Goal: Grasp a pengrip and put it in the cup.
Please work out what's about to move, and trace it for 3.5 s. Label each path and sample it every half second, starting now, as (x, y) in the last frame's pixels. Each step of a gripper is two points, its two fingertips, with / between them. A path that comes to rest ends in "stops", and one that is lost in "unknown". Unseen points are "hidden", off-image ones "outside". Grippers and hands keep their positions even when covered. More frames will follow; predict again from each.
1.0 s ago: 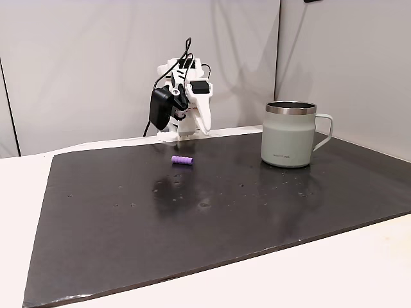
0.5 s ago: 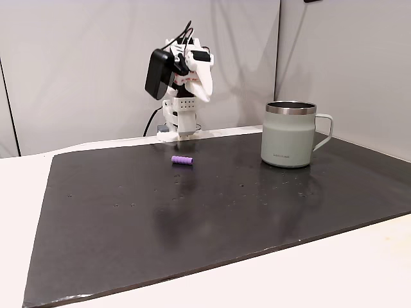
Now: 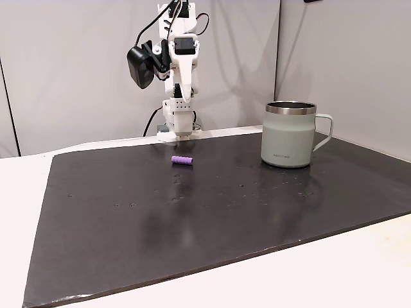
purple pen grip: (182, 160) (182, 160) (182, 160) (196, 139) (220, 104) (253, 83) (287, 91) hidden
white robot gripper: (187, 101)/(187, 103) (180, 130)/(181, 142) (183, 156)/(182, 156) (199, 144)/(197, 141) (224, 106)/(220, 105) (259, 83)/(253, 83) (294, 92)/(286, 93) (312, 89)/(294, 97)

